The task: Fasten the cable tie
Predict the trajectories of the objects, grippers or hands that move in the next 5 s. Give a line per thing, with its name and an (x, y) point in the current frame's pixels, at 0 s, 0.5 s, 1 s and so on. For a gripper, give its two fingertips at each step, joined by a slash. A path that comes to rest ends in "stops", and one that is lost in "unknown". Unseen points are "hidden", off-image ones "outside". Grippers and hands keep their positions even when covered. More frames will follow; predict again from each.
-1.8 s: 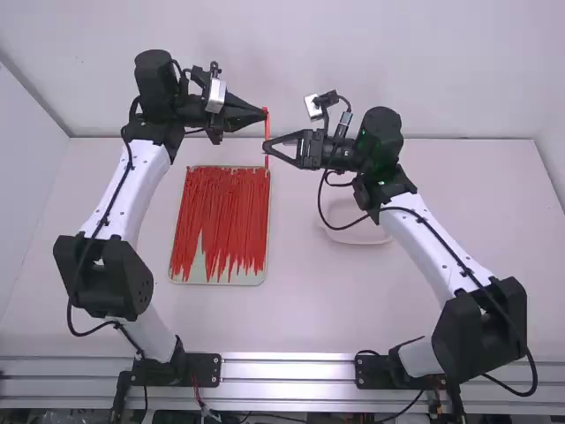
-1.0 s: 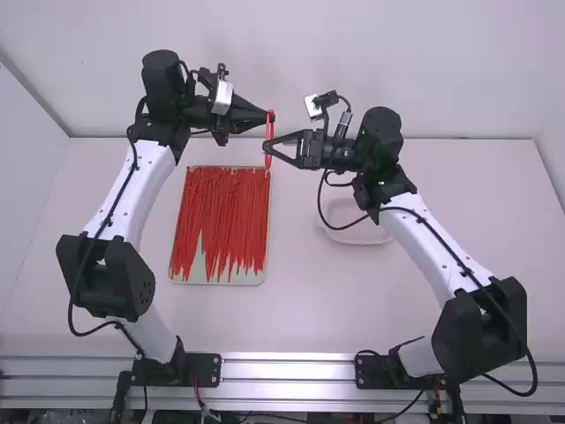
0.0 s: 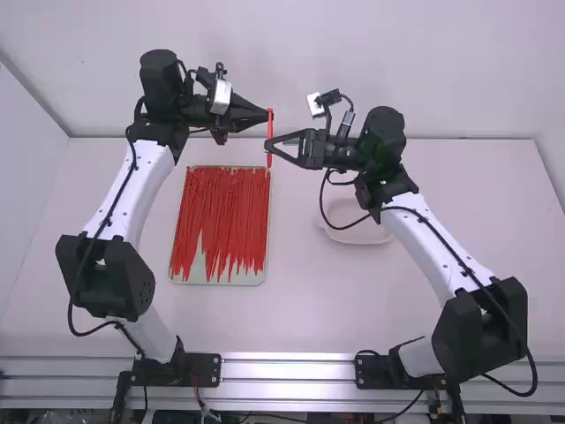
red cable tie: (269, 138) (270, 138) (271, 138) (272, 138) (275, 138) (277, 138) (284, 139) (286, 138) (290, 136) (282, 135) (282, 141)
robot's left gripper: (272, 116)/(272, 116) (273, 116)/(273, 116) (273, 116)/(273, 116) (278, 118)/(278, 118) (281, 127)/(281, 127) (281, 123)/(281, 123) (289, 126)/(289, 126) (291, 126)/(291, 126) (294, 128)/(294, 128) (288, 125)/(288, 125) (284, 131)/(284, 131)
robot's right gripper: (266, 145)/(266, 145) (267, 145)/(267, 145) (267, 144)/(267, 144) (268, 143)/(268, 143) (274, 135)/(274, 135) (274, 136)/(274, 136) (282, 131)/(282, 131) (283, 130)/(283, 130) (289, 126)/(289, 126) (292, 124)/(292, 125) (292, 127)/(296, 129)

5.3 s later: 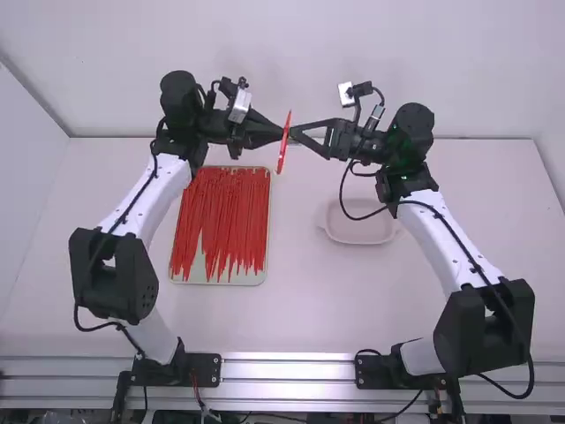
red cable tie: (284, 145) (293, 153) (293, 153) (294, 157) (296, 160) (300, 159) (296, 140) (294, 131) (297, 132) (305, 119) (343, 150)
robot's left gripper: (288, 134)/(288, 134) (297, 143)/(297, 143) (298, 143)/(298, 143) (296, 154)/(296, 154) (295, 177)/(295, 177) (293, 191)/(293, 191) (288, 175)/(288, 175) (288, 161)/(288, 161) (289, 162)/(289, 162) (291, 147)/(284, 173) (274, 166)/(280, 171)
robot's right gripper: (291, 132)/(295, 129) (293, 129)/(295, 129) (295, 126)/(295, 126) (294, 130)/(294, 130) (302, 122)/(302, 122) (308, 120)/(308, 120) (308, 126)/(310, 134) (283, 146)/(286, 147) (284, 145)/(284, 146) (292, 143)/(292, 143) (332, 158)/(332, 158)

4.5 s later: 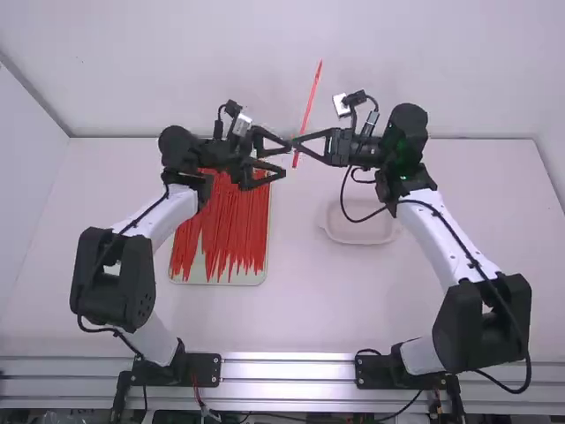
red cable tie: (305, 119) (343, 150) (367, 176) (376, 195) (376, 202) (374, 203) (372, 204) (365, 214) (359, 223) stops
robot's left gripper: (291, 147)/(284, 173) (274, 166)/(280, 171) (251, 188)/(266, 187) (246, 188)/(262, 188) (246, 188)/(262, 188) (246, 189)/(262, 188) (248, 189)/(263, 189) (247, 192)/(262, 191) (233, 183)/(249, 184) (238, 186)/(255, 193) (222, 197)/(235, 203)
robot's right gripper: (292, 143)/(292, 143) (332, 158)/(332, 158) (357, 189)/(357, 189) (365, 209)/(365, 209) (366, 209)/(366, 209) (364, 208)/(364, 208) (362, 213)/(362, 213) (344, 217)/(373, 228) (347, 200)/(379, 208) (376, 200)/(403, 203) (393, 208)/(410, 209)

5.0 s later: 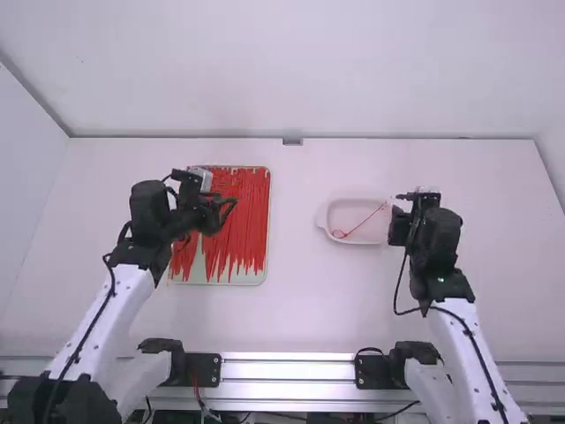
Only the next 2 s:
robot's left gripper: (222, 197)/(235, 203) (205, 231)/(208, 232) (193, 256)/(193, 256) (189, 250)/(189, 250) (184, 243)/(184, 243)
robot's right gripper: (393, 208)/(410, 209) (396, 244)/(399, 244) (396, 253)/(396, 253) (402, 244)/(402, 244) (405, 241)/(405, 241)

